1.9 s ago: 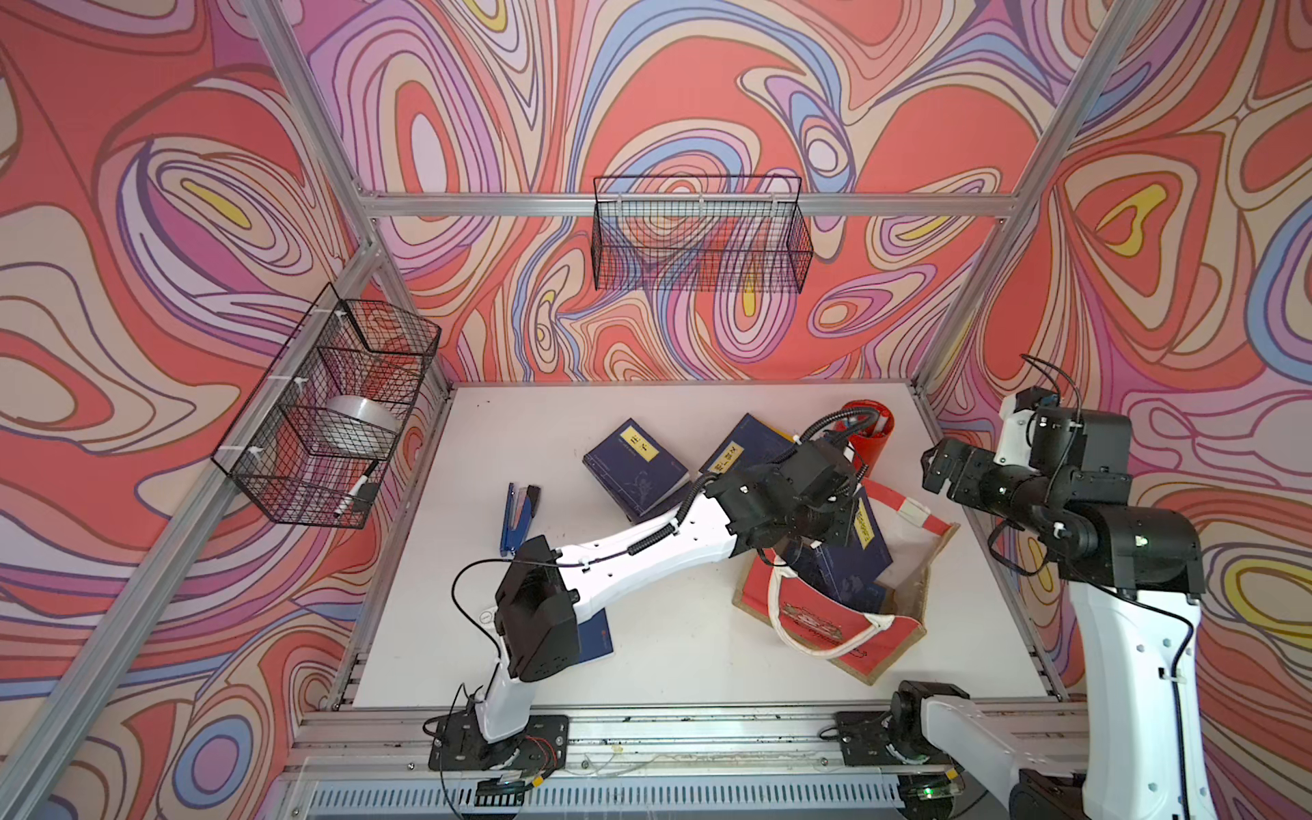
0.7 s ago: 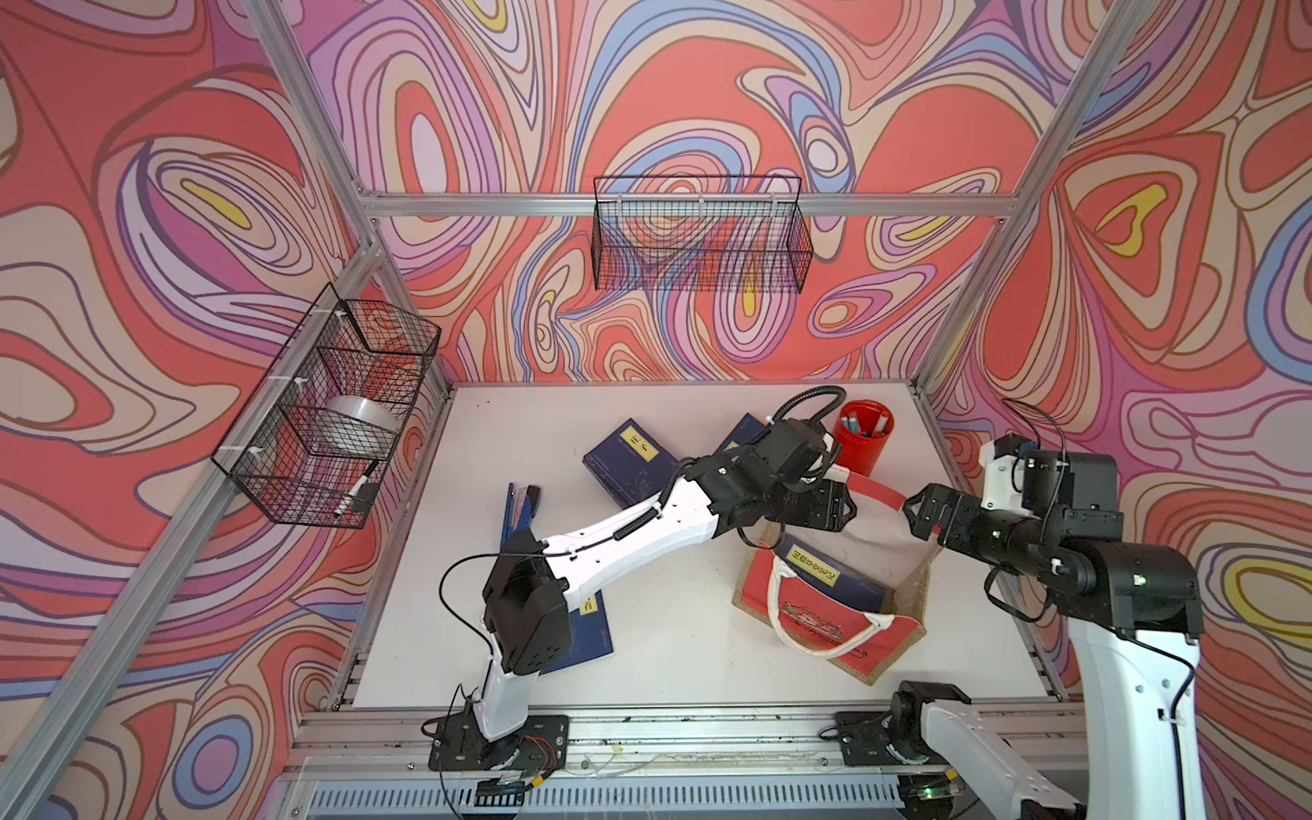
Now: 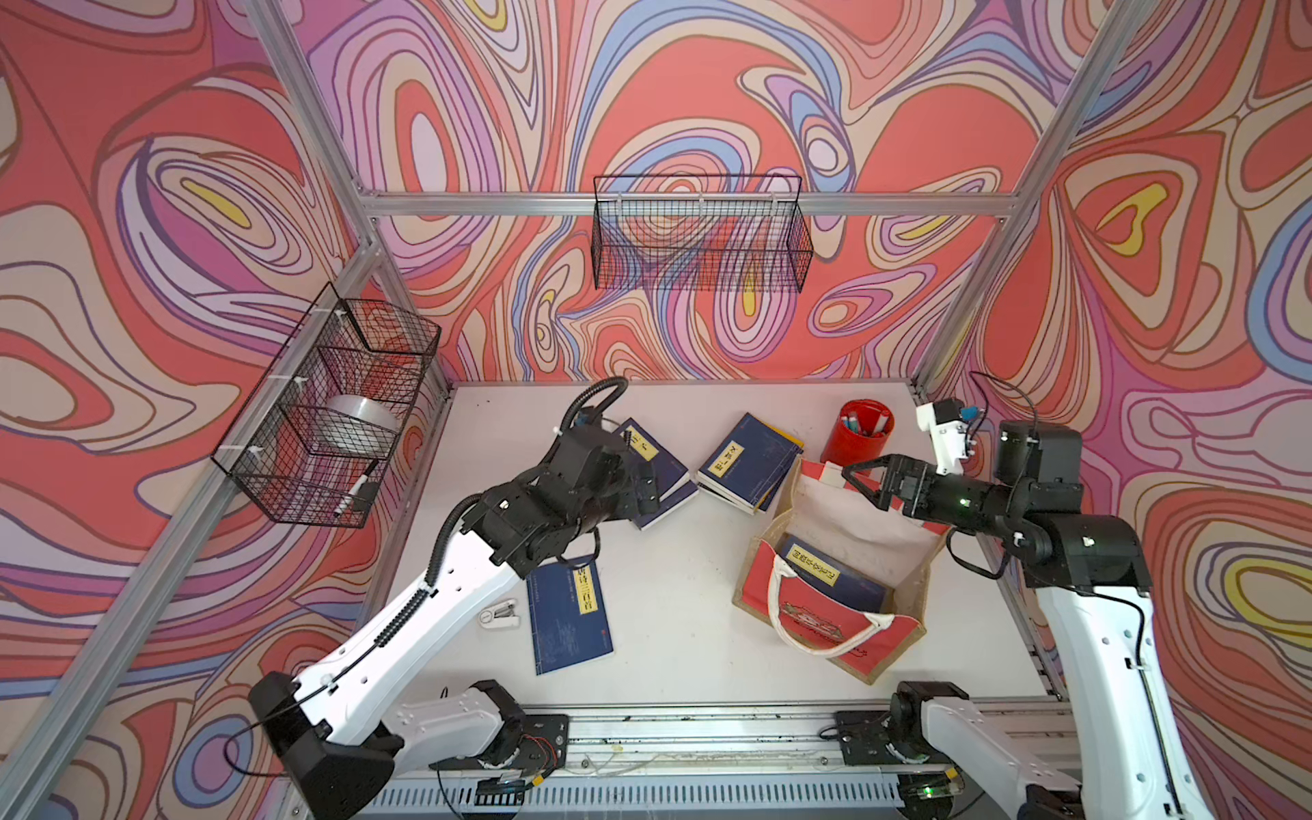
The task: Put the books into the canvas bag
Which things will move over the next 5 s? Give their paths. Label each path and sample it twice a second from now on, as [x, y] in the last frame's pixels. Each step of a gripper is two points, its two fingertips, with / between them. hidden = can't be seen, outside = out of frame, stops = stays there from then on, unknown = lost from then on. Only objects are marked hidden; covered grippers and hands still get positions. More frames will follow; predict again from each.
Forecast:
blue book with yellow label: [568, 613] [568, 613] [568, 613] [579, 608] [596, 602] [599, 601] [599, 596] [620, 575] [618, 561] [609, 549] [580, 523]
robot's left gripper: [598, 487]/[657, 479] [523, 568]/[577, 544] [525, 618]/[566, 579] [537, 620]/[574, 581] [559, 602]/[590, 566] [562, 601]/[592, 566] [563, 599]/[592, 563] [566, 600]/[596, 566] [593, 577]/[611, 552] [599, 543]/[600, 541] [575, 517]/[577, 516]
robot's right gripper: [844, 471]/[881, 481] [704, 493]/[742, 485] [600, 585]/[641, 567] [586, 610]/[626, 594] [603, 590]/[642, 581] [613, 585]/[630, 583] [614, 581]/[616, 581] [635, 560]/[637, 560] [622, 548]/[624, 549] [621, 534]/[639, 536] [618, 508]/[635, 510]

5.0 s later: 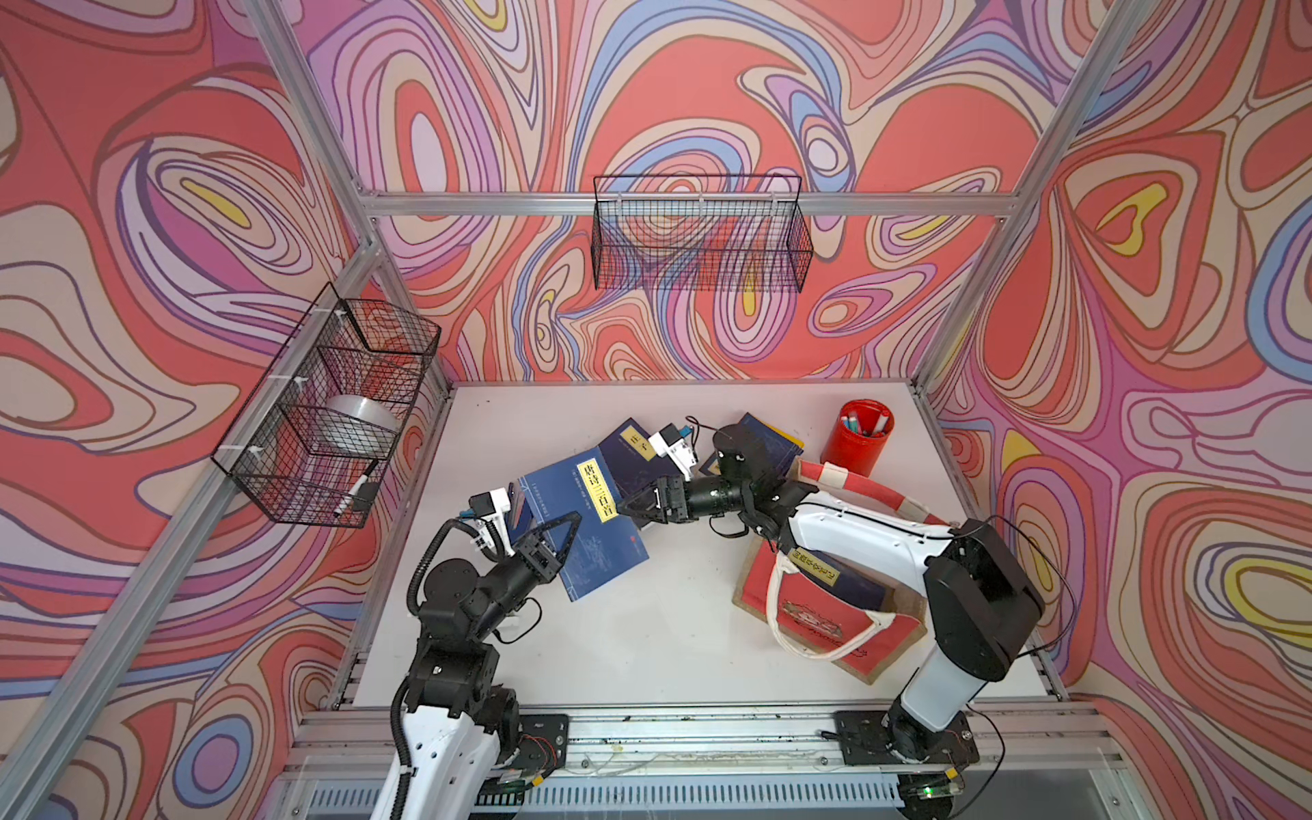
blue book with yellow label: [580, 523] [580, 508] [608, 520] [637, 532] [651, 541] [653, 516] [720, 495] [822, 499] [850, 533] [847, 552] [848, 564]
robot's left gripper: [575, 517]/[577, 516] [572, 503]/[573, 502] [574, 471]/[593, 477] [600, 476]/[619, 497] [622, 504]/[634, 518] [617, 497]/[621, 500] [669, 446]/[671, 448] [809, 460]/[812, 462] [850, 510]/[855, 512] [845, 523]/[850, 525] [846, 526]/[868, 532]
robot's right gripper: [618, 508]/[635, 510] [606, 524]/[611, 526] [627, 508]/[628, 507] [672, 548]/[673, 545] [691, 556]/[692, 553] [721, 498]/[738, 484] [823, 464]/[871, 467] [907, 474]/[975, 489] [915, 501]/[984, 519] [904, 504]/[971, 520] [895, 506]/[960, 520]

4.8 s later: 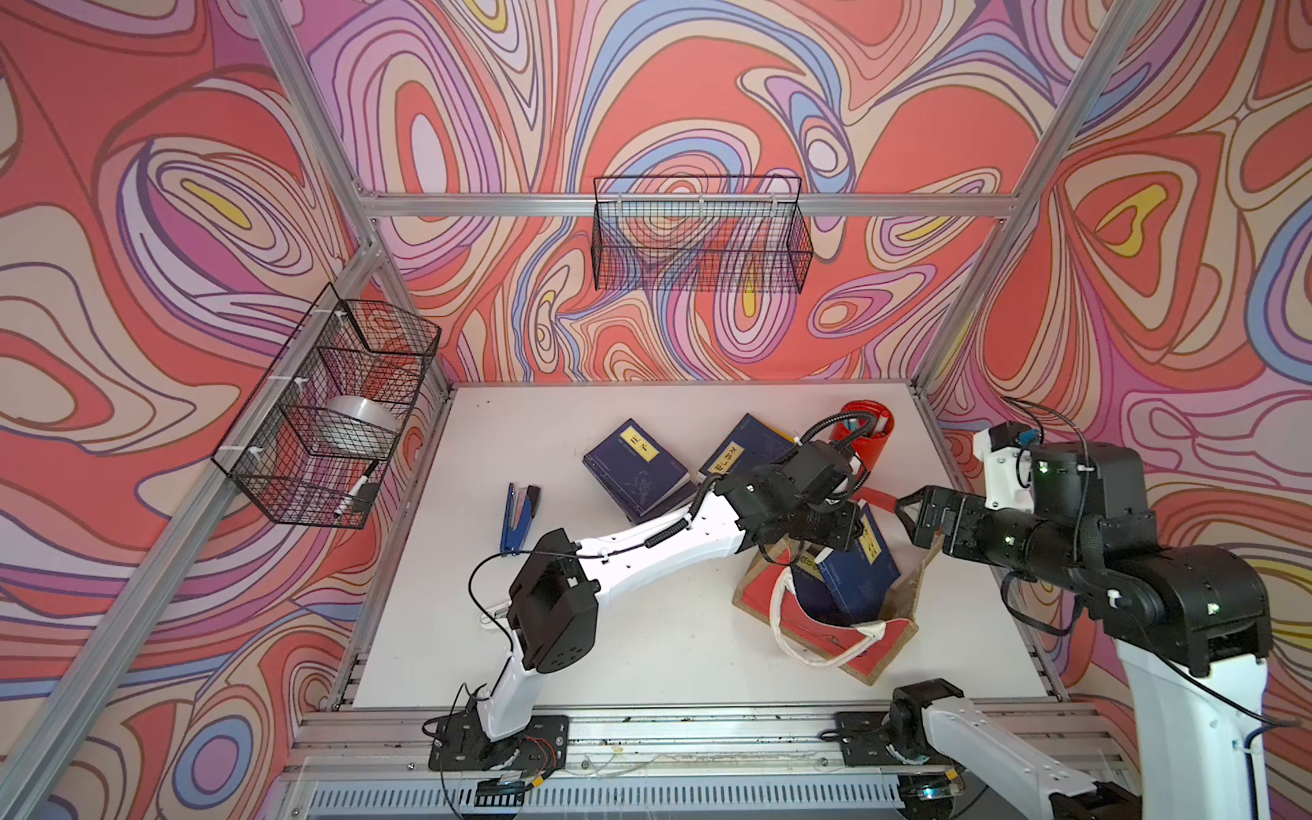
robot's left gripper: [852, 528]/[863, 531] [828, 515]/[856, 523] [661, 448]/[704, 448] [601, 486]/[646, 473] [597, 493]/[636, 472] [603, 495]/[638, 472] [604, 500]/[635, 476] [604, 502]/[627, 482] [608, 494]/[609, 493] [605, 483]/[608, 481] [604, 456]/[607, 456]
robot's right gripper: [897, 504]/[963, 518] [891, 508]/[955, 521] [839, 501]/[889, 508] [716, 443]/[757, 444] [656, 428]/[694, 431] [654, 471]/[678, 471] [655, 468]/[662, 467] [650, 475]/[655, 475] [645, 487]/[650, 486] [641, 485]/[672, 486] [665, 422]/[691, 420]

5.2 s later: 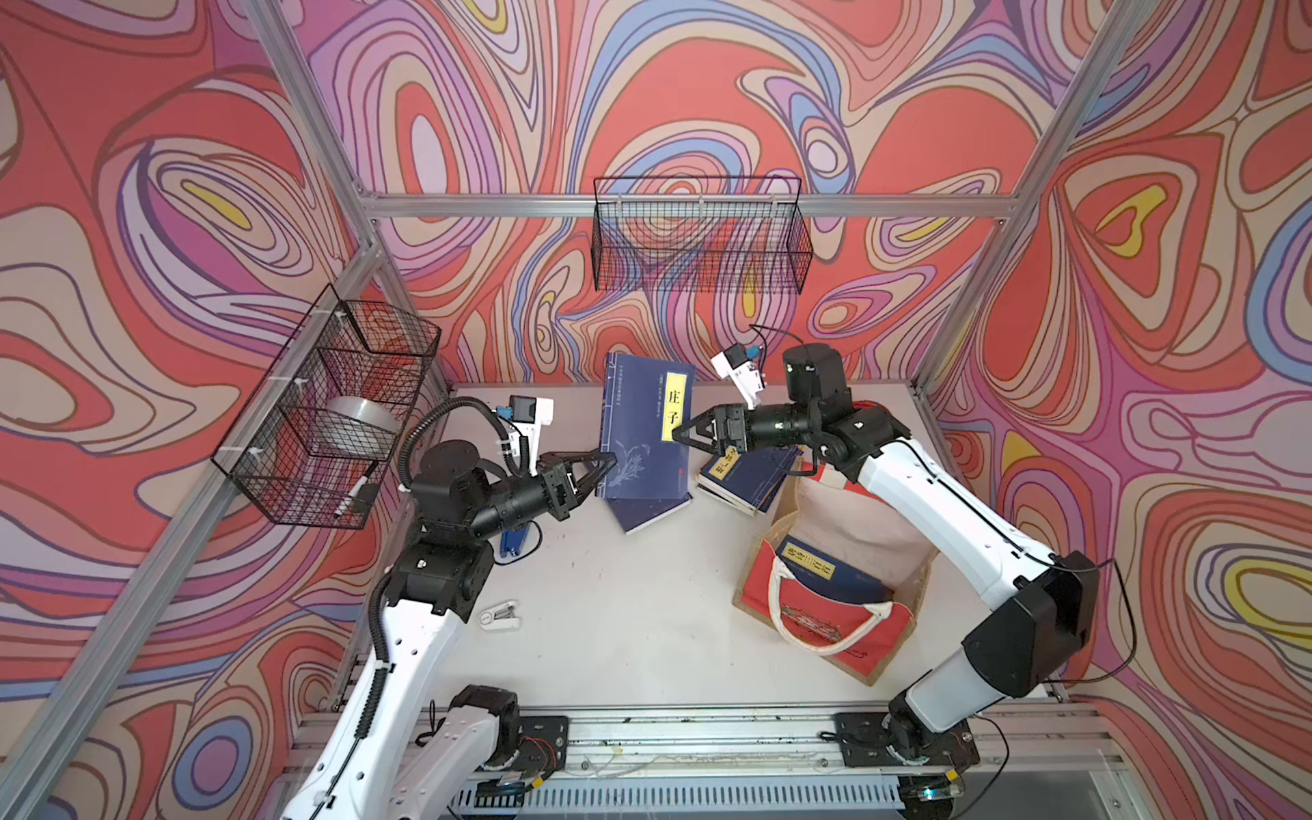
navy book with yellow label: [646, 428] [668, 430] [673, 453] [678, 478] [686, 508] [694, 539] [693, 537] [718, 489] [806, 490] [854, 528] [844, 550]
robot's left gripper: [611, 456]/[613, 457] [621, 458]/[622, 460] [623, 459]/[626, 462] [632, 462]/[638, 484] [663, 501]/[668, 512] [661, 511]/[668, 524] [669, 521]/[670, 523] [674, 470]/[676, 472] [784, 464]/[786, 465] [848, 517]/[853, 518] [847, 539]/[853, 540]
robot's right gripper: [674, 433]/[697, 429] [692, 457]/[687, 445] [692, 453]/[691, 452] [705, 500]/[705, 497] [711, 545]/[712, 542] [722, 555]/[723, 551] [721, 557]/[730, 543] [784, 496]/[828, 482] [906, 498]/[979, 511] [921, 514]/[994, 533] [910, 535]/[982, 552]

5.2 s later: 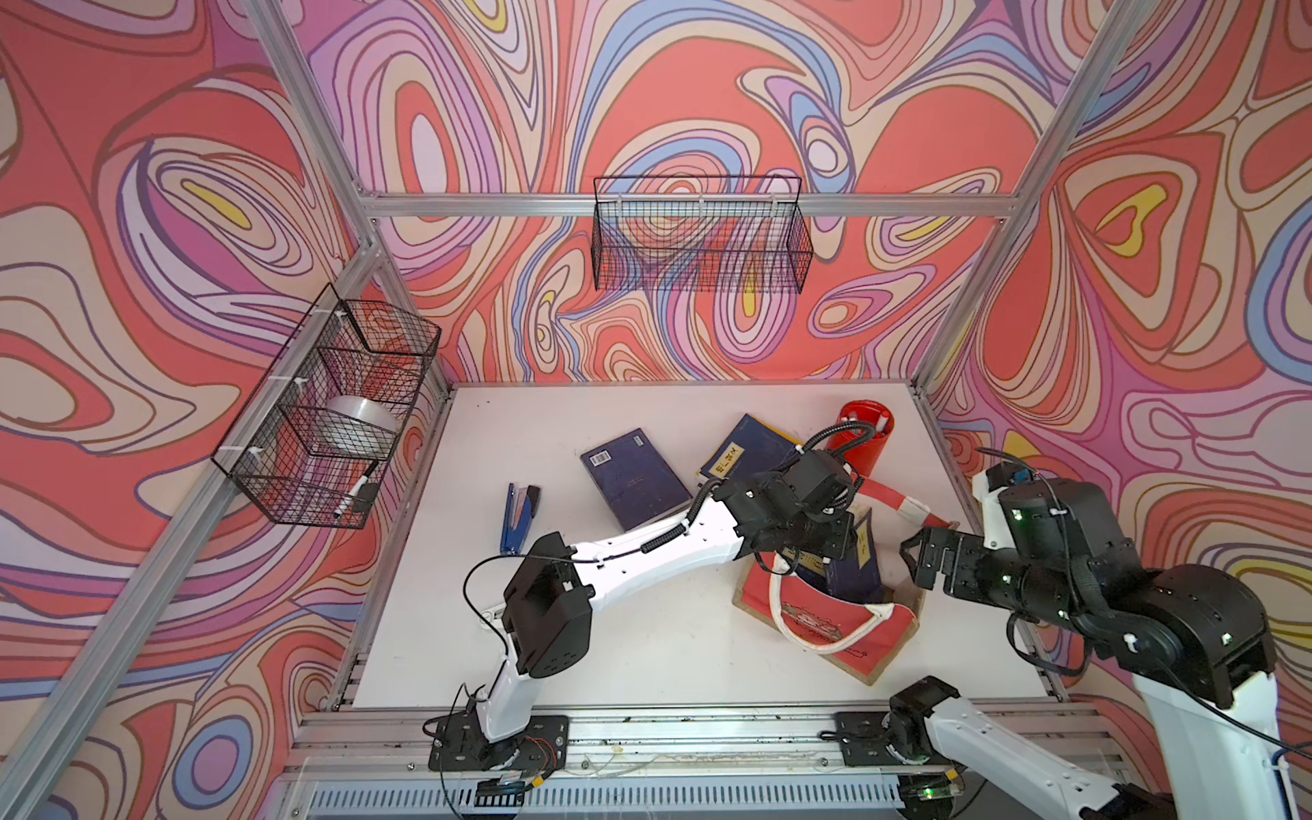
red and tan canvas bag: [843, 574] [843, 574] [843, 574] [825, 576] [783, 573] [745, 560] [715, 569] [676, 571] [625, 569] [591, 578] [517, 584]
navy book with yellow label: [836, 556] [836, 562] [831, 573] [815, 573] [777, 569] [736, 561] [707, 573] [669, 578] [618, 576] [581, 576] [510, 568]
robot's left gripper: [838, 536]/[858, 541] [814, 489]/[844, 498] [772, 494]/[800, 511] [763, 521]/[764, 522] [701, 524]/[704, 527] [671, 502]/[673, 503] [645, 552]/[646, 554] [575, 524]/[577, 524] [522, 519]/[524, 519] [516, 491]/[518, 491] [485, 457]/[488, 457]
robot's right gripper: [903, 547]/[974, 563] [911, 549]/[985, 568] [912, 553]/[987, 573] [908, 549]/[983, 568] [860, 522]/[926, 532] [829, 501]/[889, 506] [820, 462]/[873, 473] [776, 460]/[820, 467] [682, 519]/[719, 512] [650, 492]/[689, 484] [627, 455]/[664, 445]

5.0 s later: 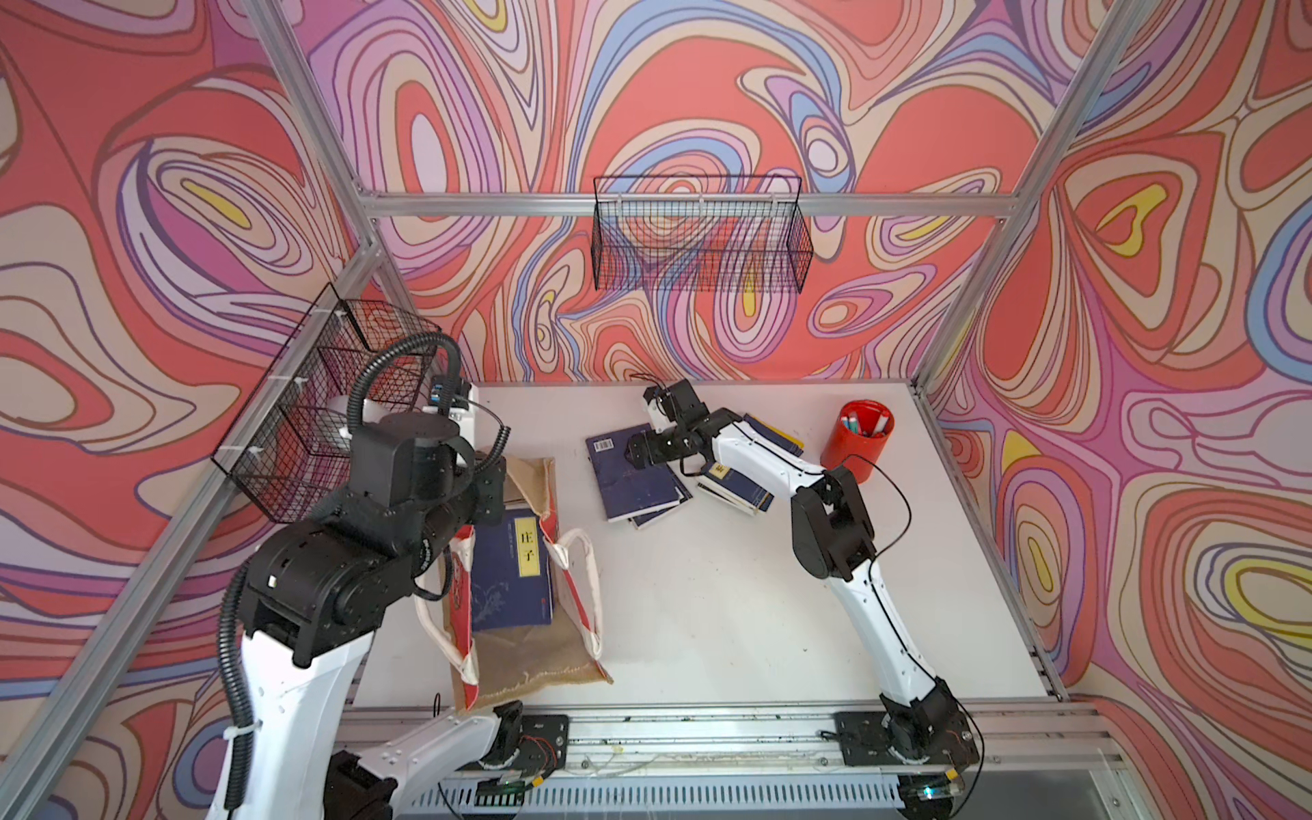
red and tan canvas bag: [517, 584] [524, 586] [527, 590] [533, 550] [540, 510] [613, 480] [636, 457] [623, 459] [608, 459] [610, 460] [626, 463]
navy book with yellow label: [510, 568] [517, 572] [517, 578] [528, 541] [539, 504] [607, 480] [638, 474] [627, 471] [620, 470] [626, 471] [639, 470]
navy book with white barcode: [633, 474] [633, 476] [633, 480] [635, 539] [637, 599] [638, 611] [638, 611] [638, 611] [638, 611] [640, 611] [650, 611]
dark navy book: [642, 482] [642, 484] [642, 488] [645, 549] [649, 611] [650, 623] stops
robot's left gripper: [485, 457]/[488, 457] [482, 464]/[484, 464] [483, 462]/[486, 462] [492, 409]/[495, 410] [514, 367]/[517, 367] [572, 363]/[574, 363] [592, 364]/[593, 364] [560, 384]/[561, 384] [550, 397]/[552, 396] [549, 397]/[551, 397] [557, 442]/[558, 441]
robot's right gripper: [627, 455]/[664, 445] [611, 433]/[646, 425] [608, 447]/[640, 432] [617, 504]/[646, 485] [641, 569]/[669, 548] [696, 514]/[736, 503] [715, 506]/[759, 502] [668, 487]/[713, 494] [660, 465]/[701, 478] [685, 462]/[686, 463] [712, 423]/[713, 423]

